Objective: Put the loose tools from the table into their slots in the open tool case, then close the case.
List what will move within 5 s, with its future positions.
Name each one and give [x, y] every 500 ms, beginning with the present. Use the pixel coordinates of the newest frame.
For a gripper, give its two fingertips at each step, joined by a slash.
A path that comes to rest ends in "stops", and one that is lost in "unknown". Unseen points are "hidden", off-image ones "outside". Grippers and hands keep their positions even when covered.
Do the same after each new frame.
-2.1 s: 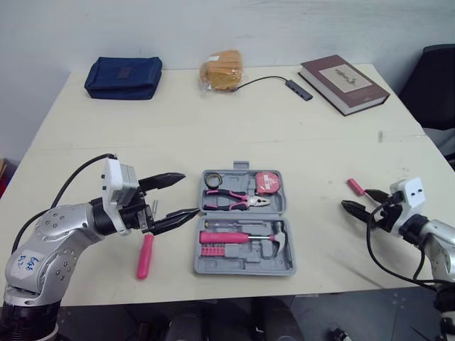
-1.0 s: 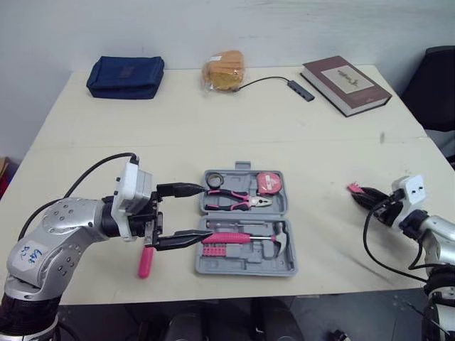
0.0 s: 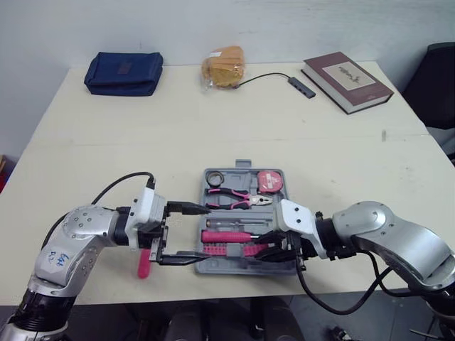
pink bit holder: [255, 249] [252, 250] [250, 250] [247, 249] stops
left gripper: [212, 211]/[210, 256] [209, 210]/[210, 255] [207, 210]/[210, 254] [206, 212]/[210, 256] [205, 210]/[210, 254] [207, 199]/[214, 241] [187, 196]/[199, 234] [166, 194]/[183, 227] [32, 231]/[70, 244] [25, 230]/[65, 237] [61, 226]/[93, 232]
right gripper: [254, 241]/[254, 256] [251, 241]/[251, 257] [248, 241]/[248, 257] [245, 239]/[245, 256] [247, 237]/[252, 264] [247, 239]/[247, 244] [272, 224]/[270, 233] [296, 209]/[294, 222] [433, 209]/[427, 231] [443, 199]/[416, 218] [400, 198]/[376, 225]

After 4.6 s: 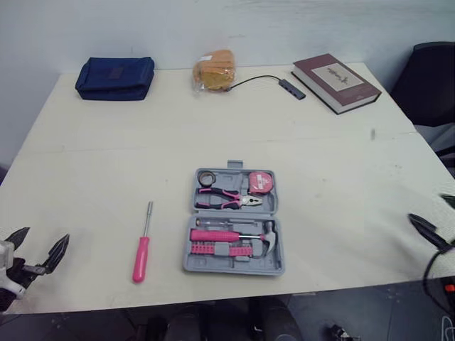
pink-handled screwdriver: [148, 242] [150, 232] [153, 222] [155, 212] [220, 239] [237, 264] stops
left gripper: [30, 227]/[69, 234] [69, 226]/[99, 232] [108, 225]/[128, 229] [147, 223]/[158, 227] [205, 232]/[205, 249] [218, 254]/[217, 269] [225, 252]/[225, 272] [231, 253]/[231, 264] [235, 256]/[233, 260] [237, 258]/[235, 262] [178, 201]/[179, 203]
right gripper: [440, 195]/[408, 214] [390, 199]/[369, 228] [340, 204]/[329, 241] [289, 209]/[289, 255] [305, 209]/[302, 256] [309, 215]/[302, 260] [311, 219]/[303, 264] [314, 219]/[304, 263] [317, 220]/[305, 261] [323, 222]/[307, 257] [313, 212]/[312, 216]

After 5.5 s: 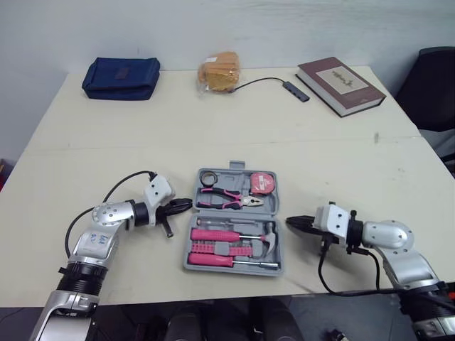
pink bit holder: [245, 249] [243, 251] [247, 255] [248, 254] [249, 255] [244, 256] [237, 258] [244, 238] [243, 227] hidden hidden
pink-handled screwdriver: [236, 261] [234, 262] [240, 268] [240, 266] [240, 267] [235, 267] [228, 268] [236, 249] [234, 236] hidden hidden
grey tool case: [240, 220] [237, 223] [240, 226] [240, 225] [241, 225] [238, 225] [233, 226] [239, 205] [237, 202] [242, 216] [246, 219]
left gripper: [192, 201]/[192, 205] [200, 210]/[200, 214] [194, 213]/[197, 220] [170, 194]/[186, 214] [191, 196]/[202, 198] [198, 197]/[204, 194] [202, 198]/[202, 192] [201, 183]/[204, 178] [193, 176]/[197, 179] [134, 191]/[153, 204] [172, 181]/[180, 188]
right gripper: [287, 219]/[286, 222] [278, 211]/[277, 215] [285, 208]/[282, 216] [308, 188]/[294, 210] [285, 198]/[278, 204] [276, 202]/[273, 201] [270, 204]/[271, 200] [277, 184]/[274, 180] [285, 179]/[278, 183] [313, 202]/[302, 220] [296, 239]/[292, 248]

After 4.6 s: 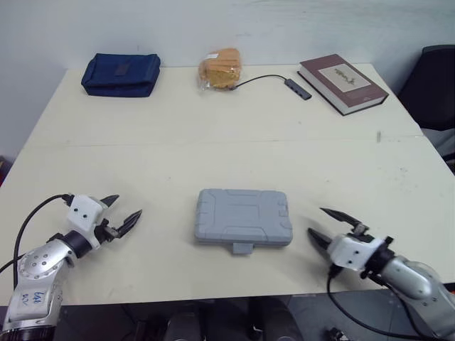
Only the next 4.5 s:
left gripper: [119, 195]/[142, 210] [185, 178]/[189, 182] [215, 187]/[215, 190] [216, 207]/[216, 210] [229, 208]/[229, 211] [257, 208]/[257, 211] [267, 218]/[266, 222] [263, 212]/[263, 216] [227, 206]/[230, 217] [143, 199]/[154, 229]
right gripper: [319, 207]/[308, 228] [291, 247]/[288, 253] [278, 244]/[278, 248] [286, 217]/[285, 220] [296, 211]/[295, 214] [291, 226]/[290, 229] [273, 232]/[272, 235] [267, 230]/[266, 233] [293, 215]/[288, 228] [365, 183]/[352, 220]

